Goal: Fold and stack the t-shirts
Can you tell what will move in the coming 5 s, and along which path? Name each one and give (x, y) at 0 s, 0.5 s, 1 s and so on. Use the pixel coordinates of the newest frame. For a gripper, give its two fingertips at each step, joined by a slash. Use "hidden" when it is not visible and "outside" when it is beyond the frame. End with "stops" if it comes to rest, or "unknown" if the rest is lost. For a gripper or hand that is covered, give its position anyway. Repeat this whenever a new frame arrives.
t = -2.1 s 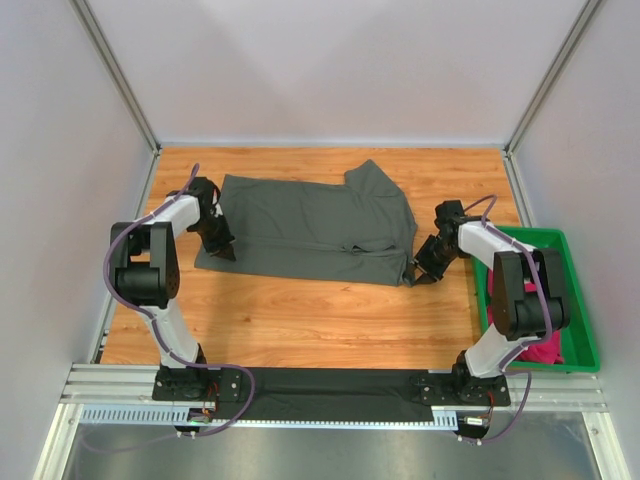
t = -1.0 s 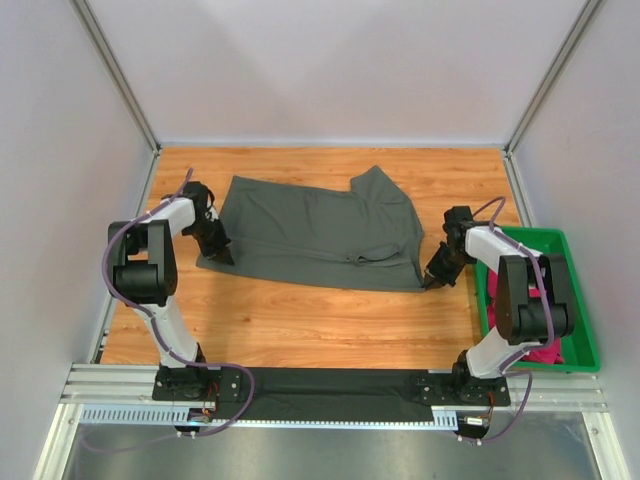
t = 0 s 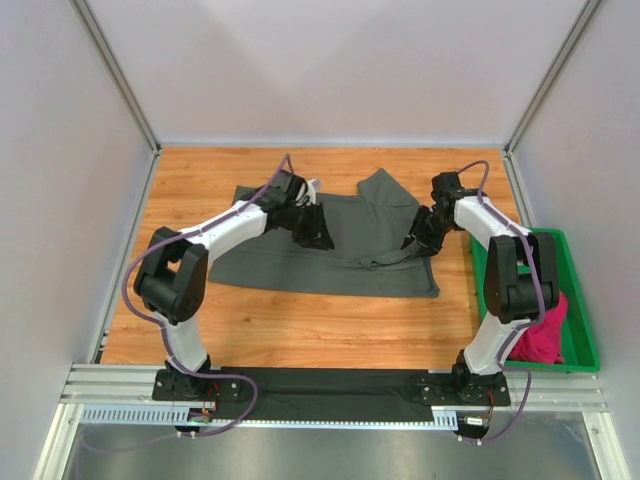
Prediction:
robot's left gripper: (329, 248)/(333, 247) (368, 258)/(376, 261) (362, 256)/(370, 260) (361, 255)/(364, 256) (343, 237)/(348, 239) (356, 239)/(370, 244) (363, 251)/(373, 256) (362, 243)/(362, 243) (351, 239)/(351, 239) (378, 241)/(378, 241) (383, 247)/(384, 248)
robot's right gripper: (403, 248)/(414, 255) (403, 248)/(415, 255) (402, 248)/(414, 254) (402, 248)/(411, 253) (400, 238)/(412, 245) (396, 239)/(407, 246) (397, 240)/(400, 242) (395, 228)/(395, 228) (387, 223)/(387, 223) (400, 230)/(409, 235) (407, 280)/(407, 280)

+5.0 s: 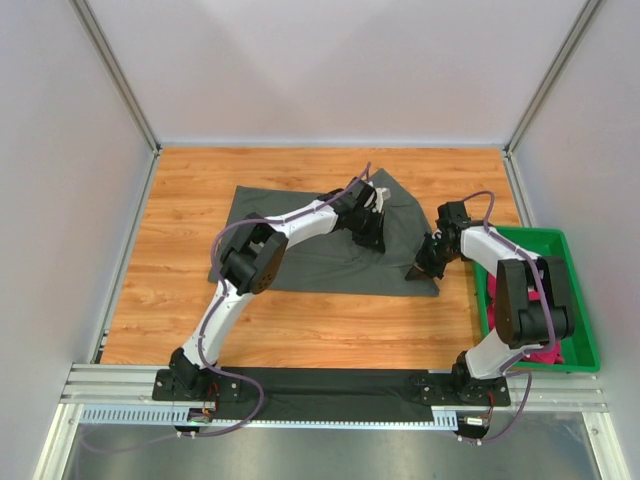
robot's left gripper: (384, 251)/(384, 251) (346, 207)/(354, 209) (241, 259)/(241, 259) (229, 271)/(229, 271) (222, 277)/(227, 274) (217, 191)/(228, 190) (217, 201)/(228, 200) (222, 202)/(232, 200) (220, 203)/(230, 202) (221, 202)/(232, 201) (225, 203)/(234, 202)
robot's right gripper: (406, 277)/(406, 277) (409, 275)/(414, 279) (399, 268)/(399, 268) (398, 273)/(398, 273) (401, 255)/(407, 258) (386, 174)/(398, 178) (390, 171)/(401, 174) (389, 186)/(395, 188) (392, 192)/(394, 193) stops

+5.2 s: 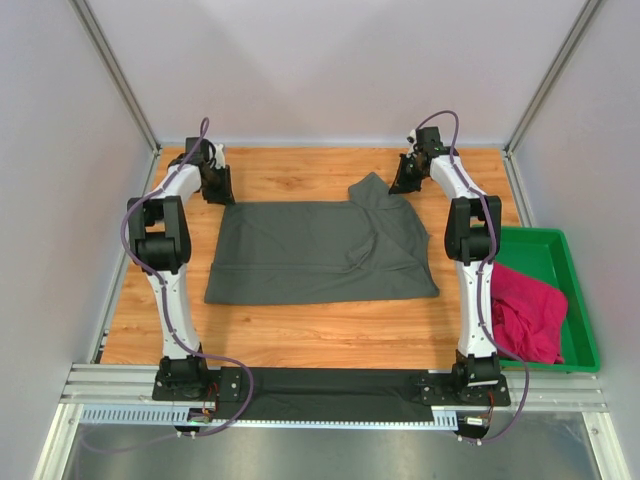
dark grey t-shirt: (324, 249) (323, 248) (322, 249) (320, 253) (319, 259) (319, 263) (320, 262) (318, 265) stops
robot's left gripper: (228, 203)/(234, 202) (229, 205)/(233, 205) (227, 205)/(227, 205) (223, 208)/(223, 208) (216, 223)/(216, 223) (215, 238)/(215, 238) (213, 233)/(213, 233) (209, 252)/(213, 251) (211, 233)/(216, 232) (228, 254)/(228, 254) (222, 262)/(223, 262)
robot's right gripper: (392, 194)/(392, 194) (391, 194)/(391, 194) (394, 196)/(394, 196) (401, 192)/(401, 192) (407, 216)/(407, 216) (409, 232)/(409, 232) (408, 213)/(408, 213) (414, 250)/(416, 251) (376, 208)/(384, 211) (329, 246)/(329, 246) (341, 260)/(342, 260)

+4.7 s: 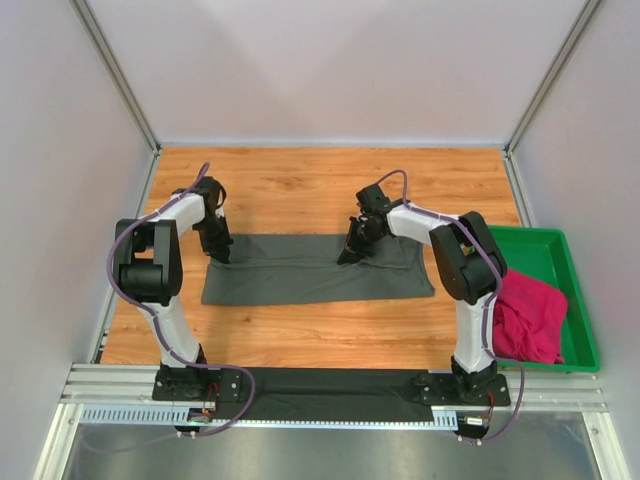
dark grey t-shirt: (318, 268) (316, 269) (315, 269) (312, 254) (307, 243) (321, 250) (342, 270) (346, 279) (340, 262) (338, 252) (339, 252)
robot's left gripper: (227, 261)/(227, 261) (208, 251)/(219, 250) (255, 243)/(277, 253) (262, 231)/(288, 247) (264, 232)/(288, 248) (279, 259)/(303, 266) (339, 291)/(365, 287) (287, 233)/(313, 225) (266, 265)/(292, 257) (284, 296)/(304, 290) (287, 320)/(306, 315)
robot's right gripper: (339, 262)/(339, 262) (342, 241)/(365, 252) (356, 246)/(379, 270) (352, 239)/(375, 258) (347, 187)/(377, 193) (408, 154)/(443, 168) (387, 188)/(420, 195) (352, 213)/(380, 216) (331, 193)/(357, 195) (335, 184)/(364, 186) (366, 306)/(385, 311)

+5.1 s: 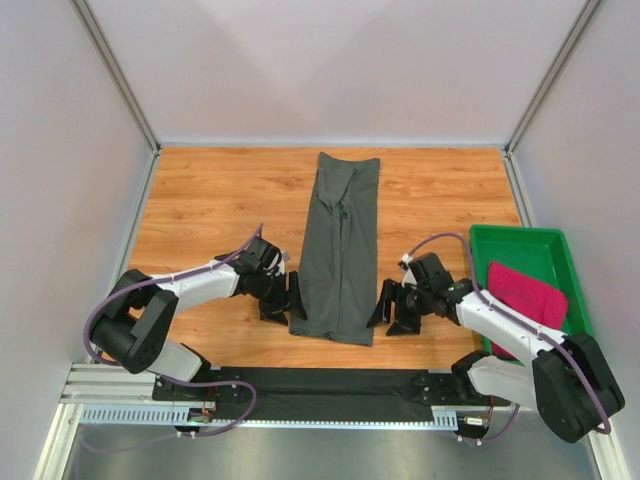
dark grey t-shirt: (339, 252) (339, 252) (339, 252) (339, 255) (338, 251) (338, 230) (337, 219) (337, 218) (337, 217) (332, 198) (332, 200)
robot's left gripper: (288, 323)/(306, 318) (292, 327)/(306, 322) (293, 328)/(301, 325) (297, 337)/(297, 337) (299, 303)/(299, 303) (310, 234)/(310, 234) (310, 218)/(311, 217) (291, 217)/(297, 216) (317, 245)/(320, 245) (309, 235)/(313, 234) (309, 220)/(313, 219)
robot's right gripper: (367, 325)/(385, 332) (357, 331)/(369, 339) (359, 336)/(367, 341) (369, 343)/(369, 343) (372, 312)/(372, 312) (369, 241)/(369, 241) (366, 229)/(367, 229) (373, 225)/(383, 228) (343, 243)/(352, 243) (341, 188)/(353, 190) (343, 205)/(355, 206)

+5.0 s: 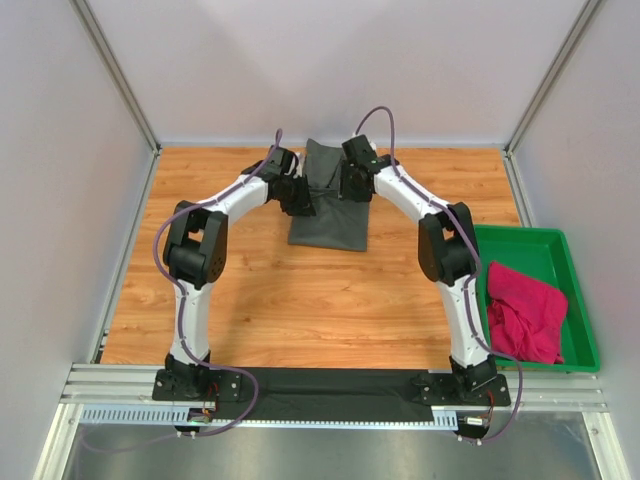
dark grey t-shirt: (332, 198) (332, 232) (330, 257) (330, 257) (330, 257) (330, 257) (327, 257) (323, 256) (322, 255) (321, 251) (320, 248)
robot's left gripper: (311, 215)/(316, 214) (310, 265)/(314, 264) (292, 259)/(309, 260) (284, 266)/(301, 270) (287, 258)/(297, 260) (296, 257)/(296, 257) (289, 255)/(289, 255) (268, 253)/(283, 254) (286, 227)/(288, 226) (297, 208)/(301, 208) (272, 196)/(287, 194)
robot's right gripper: (344, 198)/(356, 200) (357, 257)/(366, 258) (369, 258)/(388, 261) (357, 257)/(373, 260) (356, 246)/(366, 248) (360, 247)/(360, 247) (357, 240)/(357, 240) (358, 229)/(367, 230) (333, 209)/(333, 209) (335, 194)/(335, 194) (353, 190)/(362, 194)

